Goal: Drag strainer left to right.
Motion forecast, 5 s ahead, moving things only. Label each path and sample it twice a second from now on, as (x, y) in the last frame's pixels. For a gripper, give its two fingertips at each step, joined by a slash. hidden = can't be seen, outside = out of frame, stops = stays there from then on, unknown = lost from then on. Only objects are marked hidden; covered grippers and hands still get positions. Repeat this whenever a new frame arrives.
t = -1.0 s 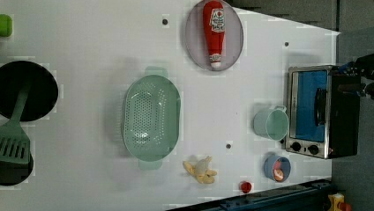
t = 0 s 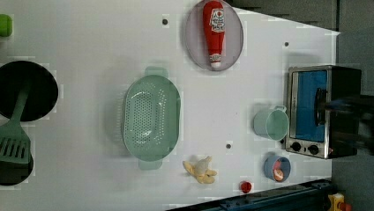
green oval strainer: (151, 118) (151, 118) (151, 118) (161, 115) (170, 112) (186, 111) (205, 112) (231, 108) (250, 110) (254, 109) (254, 109)
green cup: (272, 123) hidden (272, 123) (272, 123) (272, 123) hidden hidden hidden (276, 124) (279, 124) (279, 124)
black robot gripper: (320, 106)/(330, 136) (193, 120)/(211, 149) (153, 115)/(163, 145) (162, 108)/(169, 136) (170, 101)/(174, 127) (186, 101)/(189, 126) (206, 104)/(208, 128) (232, 101)/(233, 125) (250, 103)/(251, 125) (253, 104)/(256, 126) (272, 100)/(281, 124)

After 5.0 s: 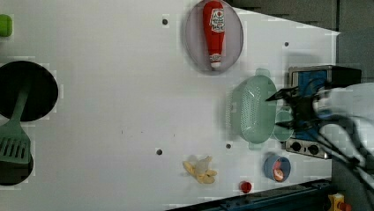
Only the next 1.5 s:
black robot gripper: (265, 100)/(275, 124) (347, 97)/(357, 125) outside (359, 110)/(372, 137)

